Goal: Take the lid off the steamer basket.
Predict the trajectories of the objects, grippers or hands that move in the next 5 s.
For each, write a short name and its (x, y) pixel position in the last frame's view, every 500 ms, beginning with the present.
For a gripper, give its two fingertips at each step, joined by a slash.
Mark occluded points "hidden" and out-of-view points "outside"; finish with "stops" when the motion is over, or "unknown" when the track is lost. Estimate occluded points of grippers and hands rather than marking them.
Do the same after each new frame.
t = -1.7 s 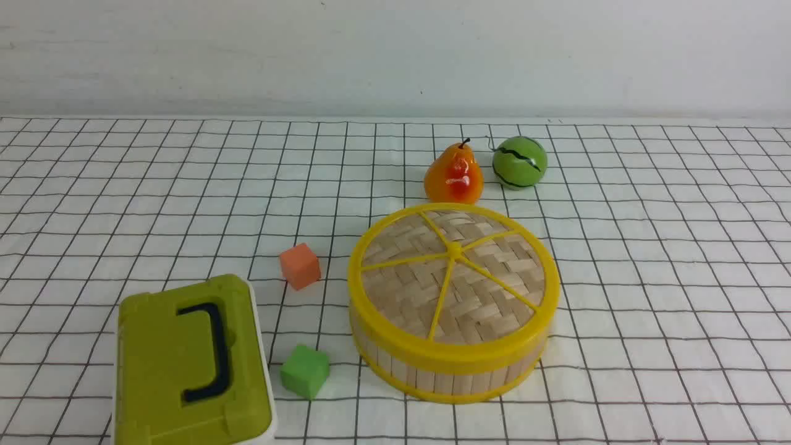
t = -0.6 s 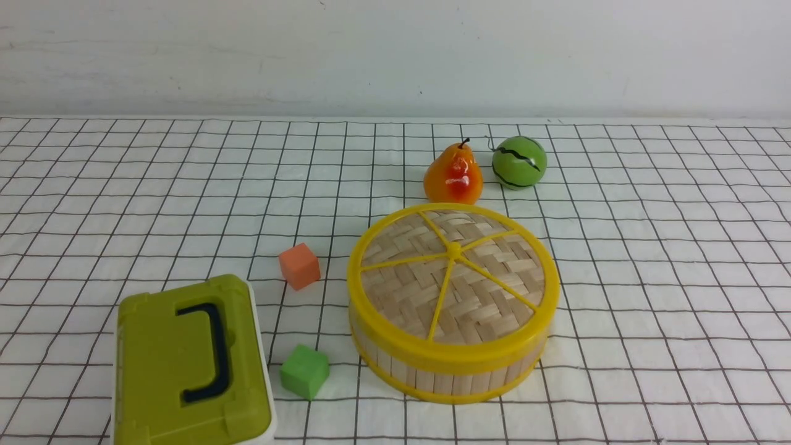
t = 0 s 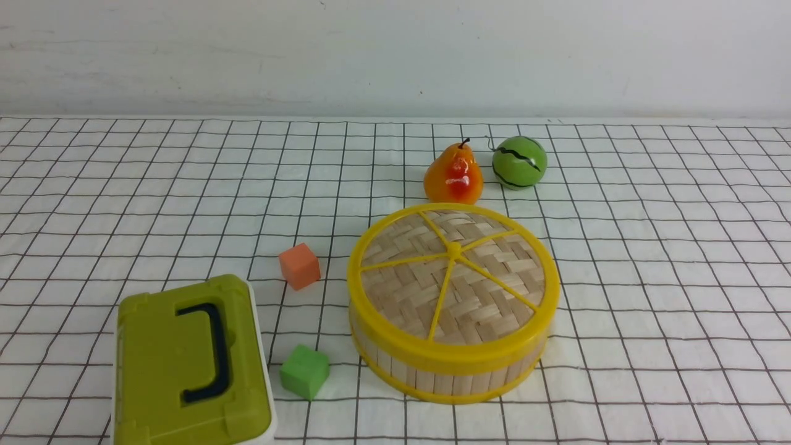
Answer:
woven steamer lid with yellow rim: (454, 284) (454, 284) (454, 284) (454, 284) (454, 284) (454, 284) (454, 284) (454, 284) (454, 284) (488, 212) (547, 223)
black robot gripper: outside outside outside outside outside (746, 283)/(728, 253) (593, 262)/(578, 243) (470, 248)/(475, 240) (449, 257)/(461, 250) (485, 185)/(497, 178) (545, 198)/(559, 192)

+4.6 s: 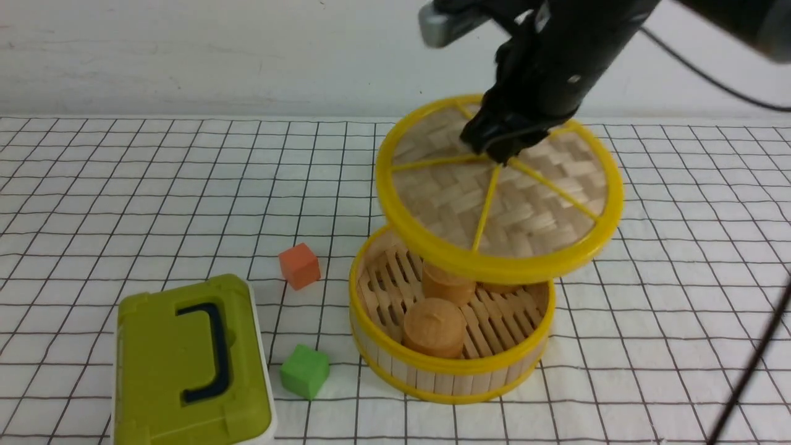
woven steamer lid with yellow rim: (499, 188) (564, 236) (629, 284) (676, 319) stops
black robot gripper: (497, 161)/(509, 153) (562, 211)/(577, 206) (627, 261)/(644, 258) (689, 272)/(709, 270) (729, 199)/(754, 195) outside outside outside outside outside outside

